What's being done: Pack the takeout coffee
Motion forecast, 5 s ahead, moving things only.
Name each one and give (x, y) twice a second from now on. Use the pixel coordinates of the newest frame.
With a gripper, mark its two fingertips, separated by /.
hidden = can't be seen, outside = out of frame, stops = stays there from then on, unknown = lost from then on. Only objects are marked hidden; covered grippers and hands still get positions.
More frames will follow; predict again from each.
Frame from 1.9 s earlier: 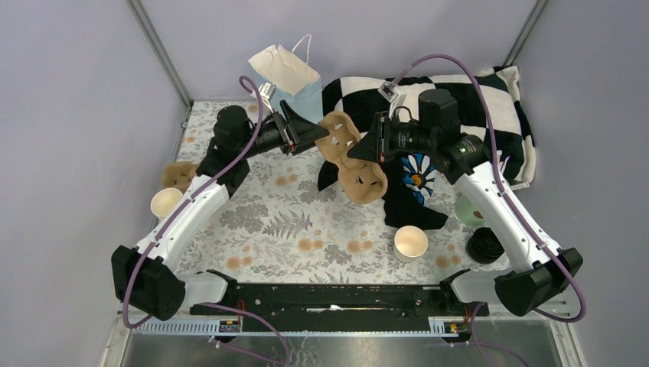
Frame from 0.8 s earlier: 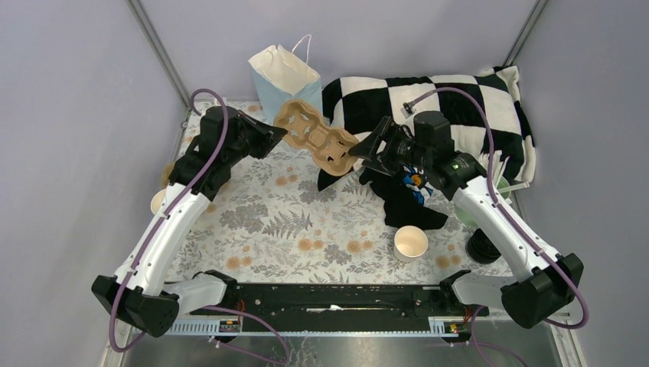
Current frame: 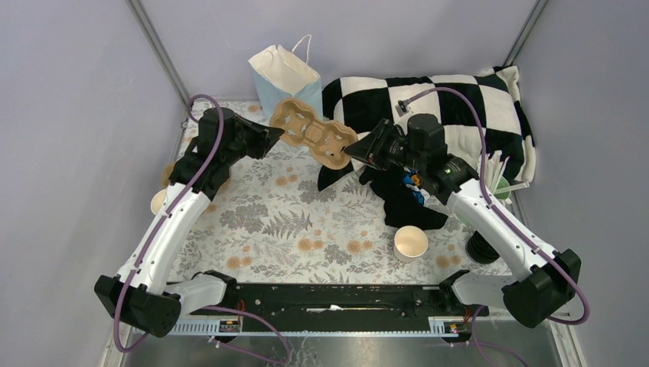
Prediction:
brown cardboard cup carrier: (314, 133) (345, 122) (387, 109) (395, 107) (384, 117) (368, 135) (362, 147) (354, 168) (353, 156) (354, 134) (354, 136)
light blue paper bag: (290, 96) (290, 96) (290, 96) (290, 96) (279, 113) (260, 159) (271, 190) (308, 184) (317, 182) (316, 182) (310, 180)
robot's left gripper: (282, 130)/(282, 130) (266, 137)/(280, 113) (248, 76)/(274, 60) (257, 72)/(266, 68) (262, 76)/(262, 76) (242, 88)/(242, 88) (302, 136)/(302, 136) (302, 163)/(302, 163) (268, 164)/(287, 156) (273, 198)/(292, 184) (289, 186)/(293, 184)
robot's right gripper: (346, 149)/(349, 152) (363, 147)/(363, 147) (420, 129)/(420, 129) (419, 133)/(419, 133) (416, 131)/(416, 131) (396, 147)/(396, 147) (414, 153)/(414, 153) (393, 171)/(393, 171) (392, 144)/(392, 144) (393, 137)/(393, 137) (402, 143)/(402, 143)

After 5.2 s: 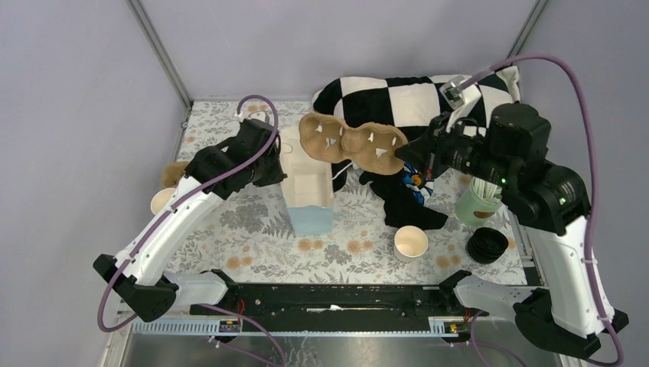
brown cardboard cup carrier: (353, 143) (346, 171) (344, 186) (339, 198) (343, 200) (338, 205) (334, 209) stops
light blue paper bag: (306, 179) (300, 177) (309, 170) (318, 186) (326, 201) (329, 208) (331, 214) (332, 215) (330, 216) stops
robot's left gripper: (282, 174)/(282, 174) (276, 164)/(276, 164) (288, 152)/(288, 152) (309, 169)/(309, 169) (317, 183)/(317, 183) (322, 190)/(322, 190) (327, 191)/(327, 191) stops
robot's right gripper: (396, 150)/(396, 150) (387, 169)/(387, 169) (382, 181)/(382, 181) (370, 192)/(370, 192) (379, 186)/(379, 186) (362, 193)/(362, 193) (354, 196)/(354, 196) (356, 199)/(356, 199) (347, 204)/(347, 203) (352, 200)/(365, 193) (352, 201)/(363, 196)

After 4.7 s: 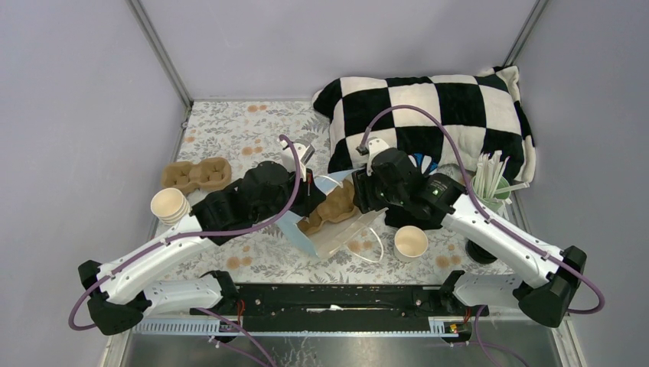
brown cardboard cup carrier: (331, 208) (329, 209) (323, 211) (319, 207) (315, 203) (311, 199) (310, 192) (301, 179) (290, 164) (287, 152) (285, 143)
light blue paper bag: (328, 214) (326, 214) (320, 214) (317, 207) (315, 201) (312, 194) (308, 188) (297, 175) (285, 159) (281, 147) (279, 138)
robot's left gripper: (325, 195)/(325, 195) (326, 195)/(326, 195) (324, 196)/(324, 196) (311, 187)/(311, 187) (304, 181)/(304, 181) (290, 168)/(290, 168) (275, 191)/(275, 191) (271, 158)/(271, 158) (247, 134)/(247, 134) (245, 121)/(245, 121) (242, 129)/(255, 119)
robot's right gripper: (354, 201)/(368, 195) (351, 205)/(359, 201) (340, 202)/(349, 195) (349, 190)/(377, 179) (355, 197)/(387, 199) (340, 169)/(340, 169) (326, 177)/(326, 177) (309, 135)/(309, 135) (291, 125)/(291, 125) (281, 109)/(286, 109) (316, 112)/(344, 109)

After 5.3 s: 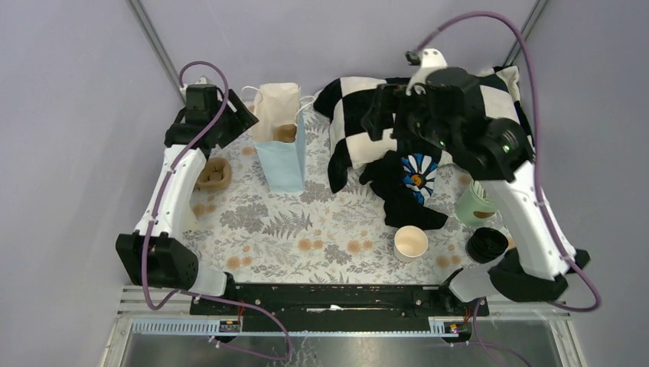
robot's left gripper: (237, 134)/(255, 119) (237, 162)/(260, 145) (282, 176)/(307, 173) (291, 186)/(317, 198) (291, 186)/(317, 203) (296, 178)/(323, 194) (298, 184)/(325, 201) (298, 189)/(323, 212) stops
robot's right gripper: (362, 121)/(394, 117) (408, 191)/(440, 192) (440, 215)/(467, 230) (448, 221)/(467, 229) (444, 192)/(465, 200) (532, 154)/(556, 176) (546, 229)/(561, 255) (512, 237)/(520, 260) (504, 244)/(510, 262) (504, 246)/(508, 258) (503, 246)/(506, 254)

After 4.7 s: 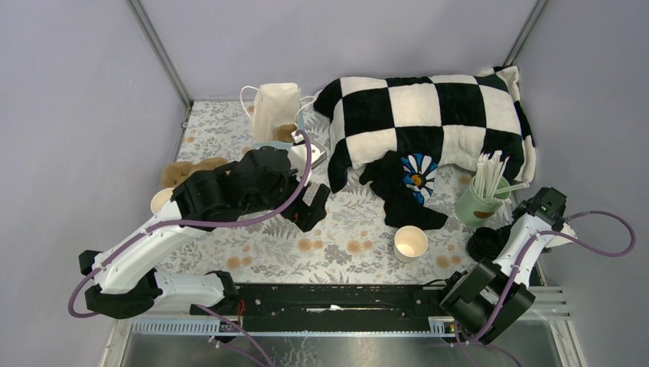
black plastic cup lid: (487, 244) (488, 241) (488, 240) (510, 227) (533, 214) (511, 139) (401, 150) (358, 167) (351, 169) (347, 161) (323, 126)
robot's left gripper: (300, 190)/(325, 213) (301, 190)/(326, 213) (301, 190)/(326, 213) (301, 190)/(326, 213) (297, 190)/(323, 214) (297, 187)/(322, 212) (318, 153)/(347, 164) (328, 171)/(345, 172) (331, 171)/(339, 171) (333, 166)/(334, 166) (315, 136)/(315, 135)
robot's right gripper: (503, 246)/(506, 256) (503, 247)/(505, 253) (503, 245)/(505, 250) (508, 244)/(509, 247) (545, 233)/(547, 236) (561, 147)/(563, 150) (400, 141)/(403, 141) (368, 162)/(370, 162) (363, 162)/(366, 161) (357, 157)/(365, 155) (344, 132)/(371, 123)

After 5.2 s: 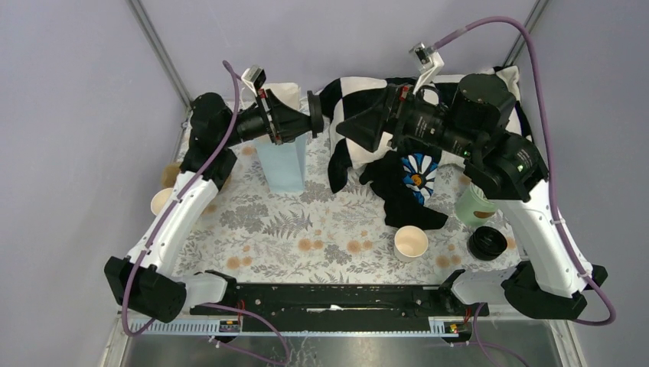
black plastic cup lid: (315, 114) (305, 110) (307, 113) (306, 113) (307, 114) (306, 114) (311, 120) (359, 170) (410, 227) (412, 240) (412, 241)
robot's left gripper: (318, 120)/(318, 120) (315, 116)/(315, 115) (317, 120)/(317, 119) (317, 120)/(317, 119) (317, 121)/(317, 120) (317, 122)/(317, 121) (319, 129)/(317, 122) (293, 150)/(299, 136) (291, 161)/(299, 147) (295, 164)/(304, 151) (296, 164)/(305, 152)
robot's right gripper: (337, 126)/(358, 116) (310, 118)/(324, 115) (307, 115)/(320, 113) (309, 120)/(325, 121) (306, 115)/(318, 119) (305, 112)/(315, 119) (306, 116)/(317, 122) (373, 183)/(396, 187) (400, 222)/(426, 225) (402, 237)/(428, 238) (401, 238)/(427, 240)

